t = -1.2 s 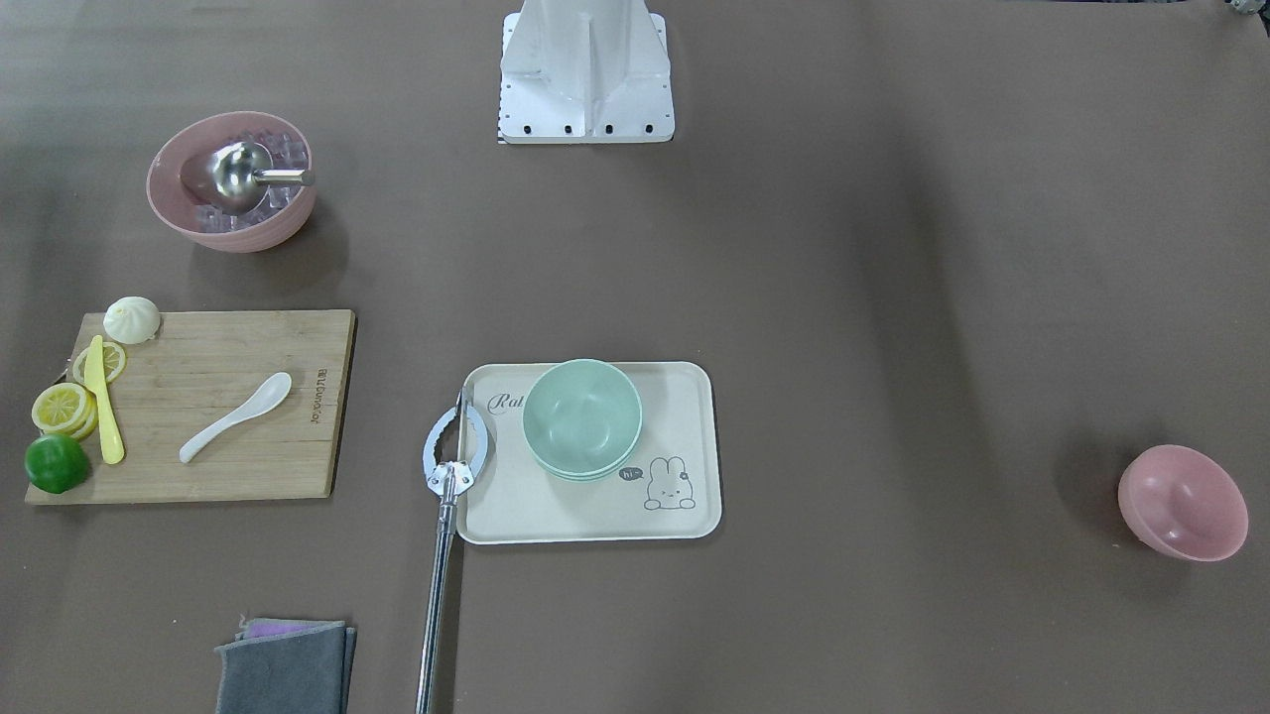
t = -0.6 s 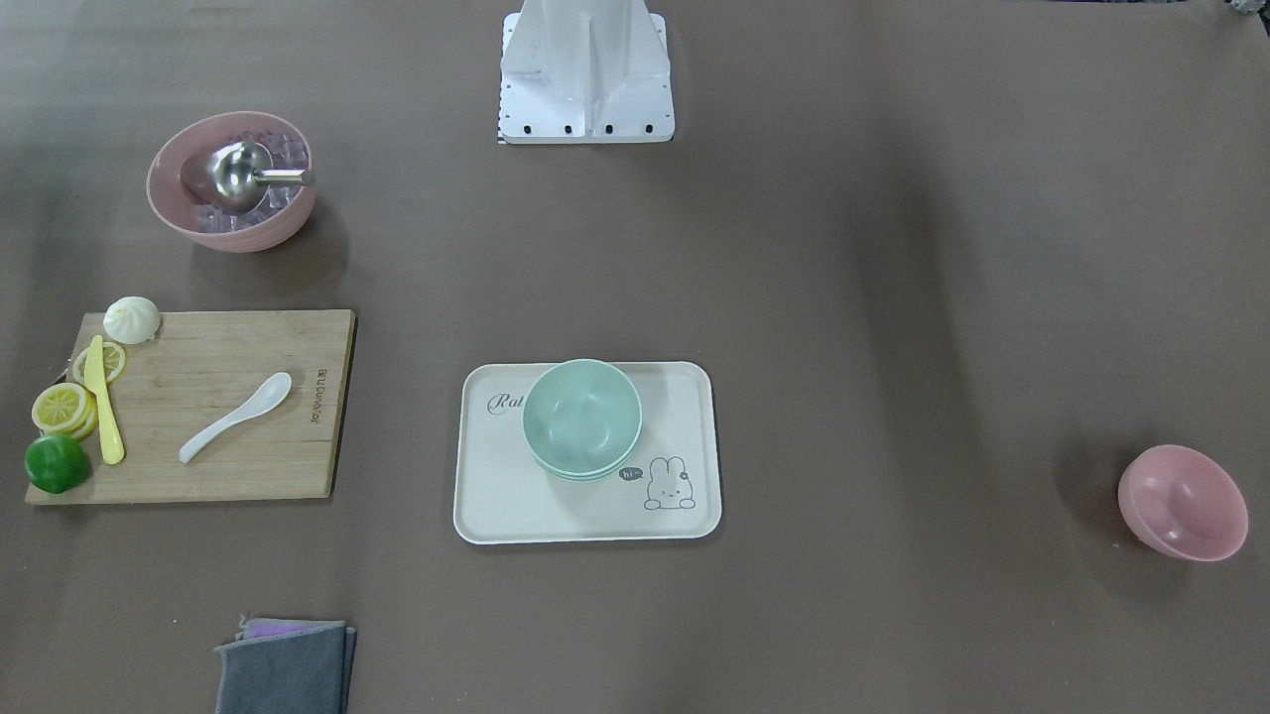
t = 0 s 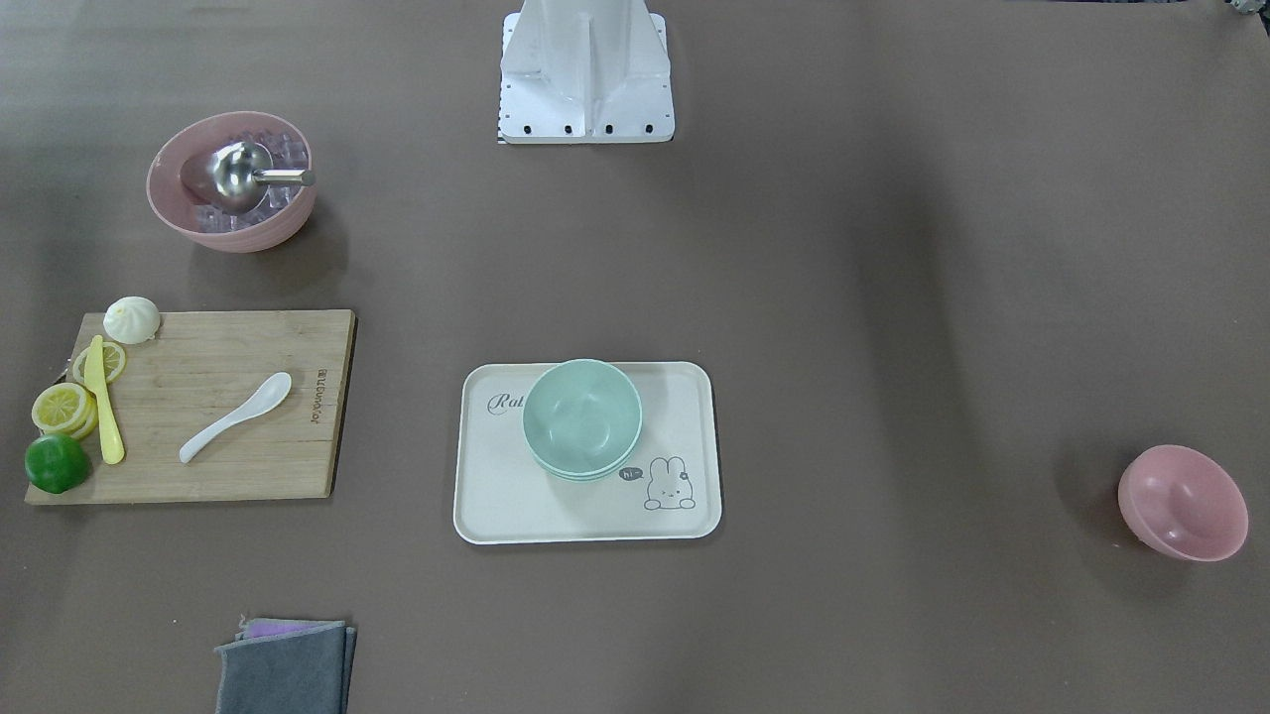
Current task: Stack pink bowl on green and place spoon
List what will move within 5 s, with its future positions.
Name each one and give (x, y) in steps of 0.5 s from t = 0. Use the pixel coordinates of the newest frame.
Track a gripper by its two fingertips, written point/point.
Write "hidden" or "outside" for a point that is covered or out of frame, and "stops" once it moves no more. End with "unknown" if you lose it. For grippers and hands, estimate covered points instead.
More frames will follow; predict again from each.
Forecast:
small pink bowl: (1183, 504) (1183, 504) (1183, 504) (1183, 504) (1183, 504) (1183, 504) (1158, 492) (1126, 477) (1094, 462) (894, 415) (751, 397)
robot's left gripper: outside outside outside outside outside/(1233, 461) outside/(1218, 478) (1268, 495)/(1234, 492) (1238, 490)/(1233, 490) (1184, 476)/(1180, 475) (990, 415)/(986, 415) (735, 373)/(731, 373)

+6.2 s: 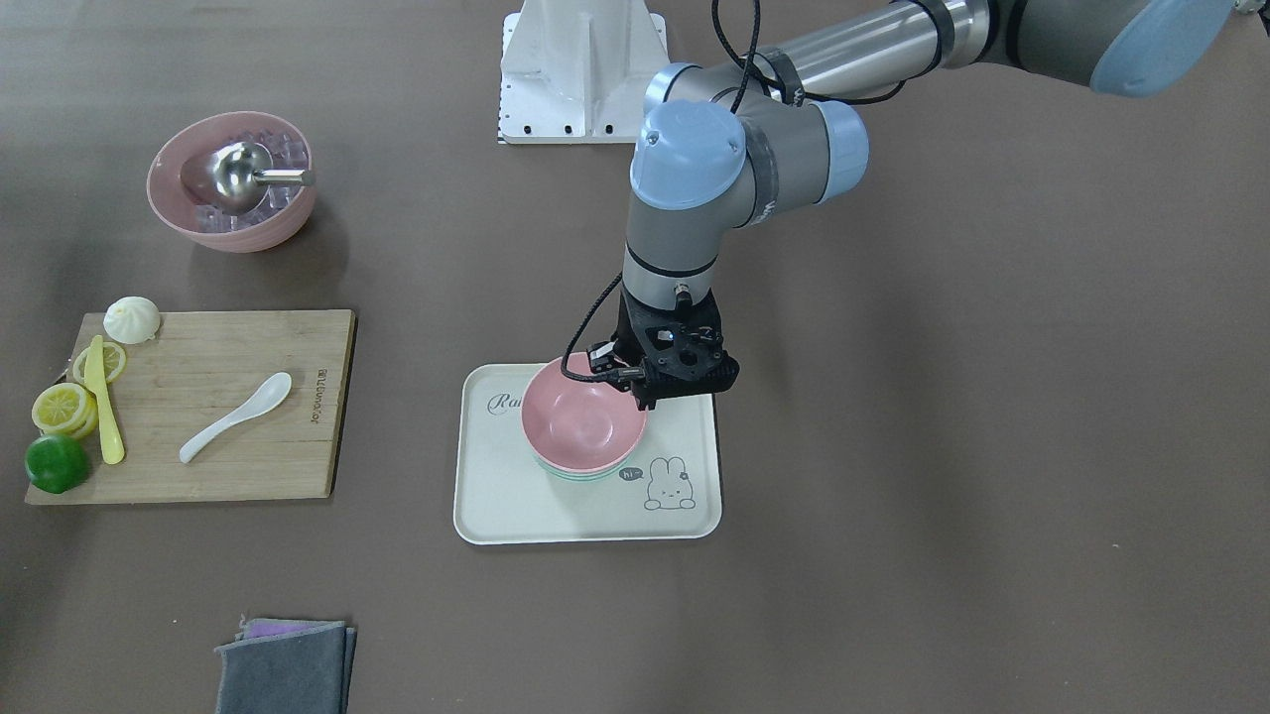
robot's left gripper: (648, 404)/(644, 404) (643, 400)/(639, 400) (641, 398)/(638, 398) (640, 405)/(636, 406) (645, 410)/(627, 411) (771, 399)/(690, 393) (1074, 378)/(981, 353) outside outside stops
robot's right gripper: outside outside outside outside outside outside (21, 367)/outside (129, 379)/(53, 370) (210, 400)/(154, 375) (230, 434)/(189, 407) (226, 454)/(199, 433)

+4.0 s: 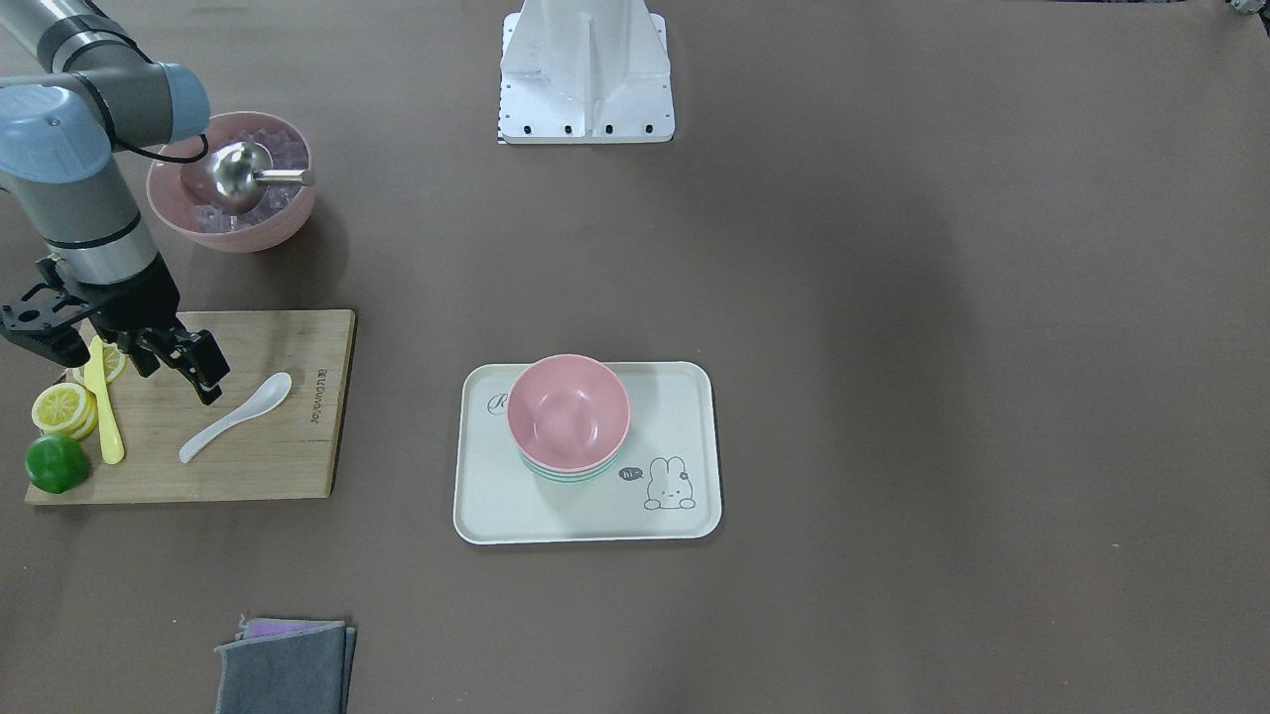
white spoon: (242, 413) (242, 413) (242, 413) (245, 411) (249, 408) (283, 402) (384, 390) (496, 389) (548, 389) (554, 400) (560, 410)
robot's right gripper: (210, 400)/(154, 375) (230, 434)/(189, 407) (226, 454)/(199, 433) (225, 456)/(205, 440) (223, 450)/(214, 443) (245, 443)/(236, 436) (366, 427)/(355, 419) (505, 421)/(493, 413) (532, 414)/(520, 407) (535, 417)/(523, 410) (540, 432)/(528, 425)

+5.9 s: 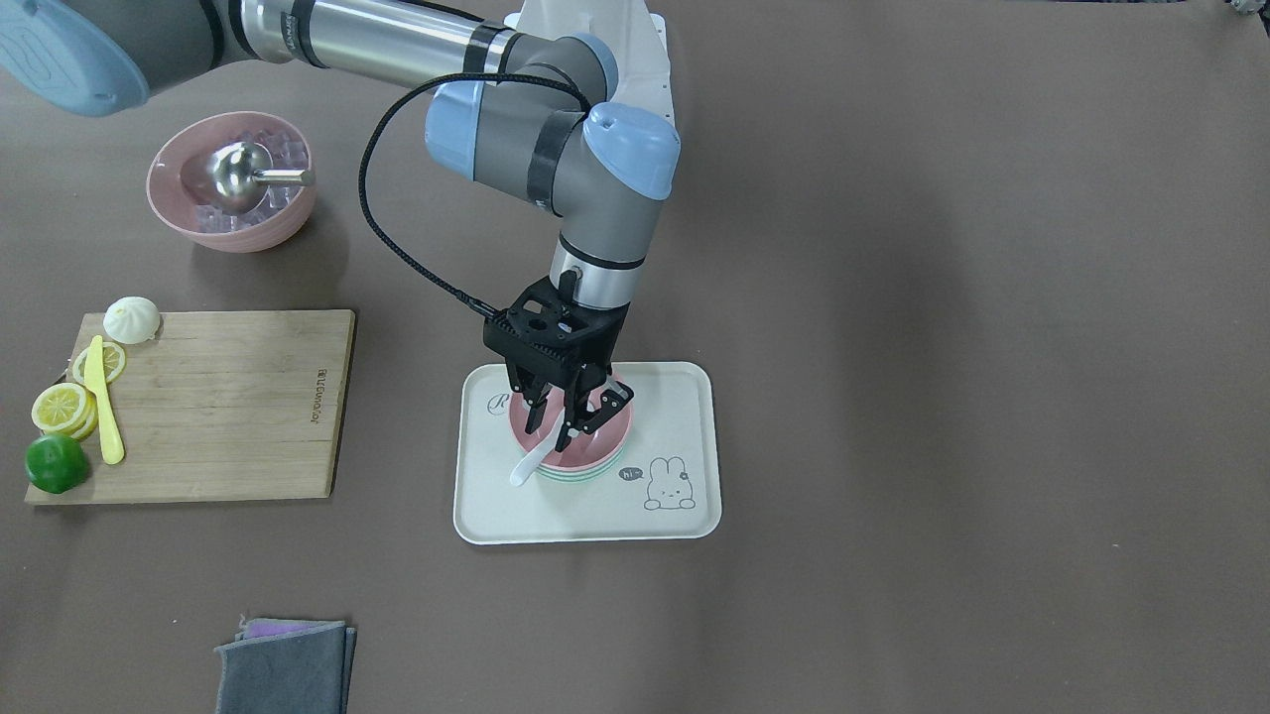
robot's right gripper: (556, 452)/(536, 440) (588, 464)/(515, 426) (493, 476)/(410, 443) (270, 449)/(172, 435) outside outside outside outside stops

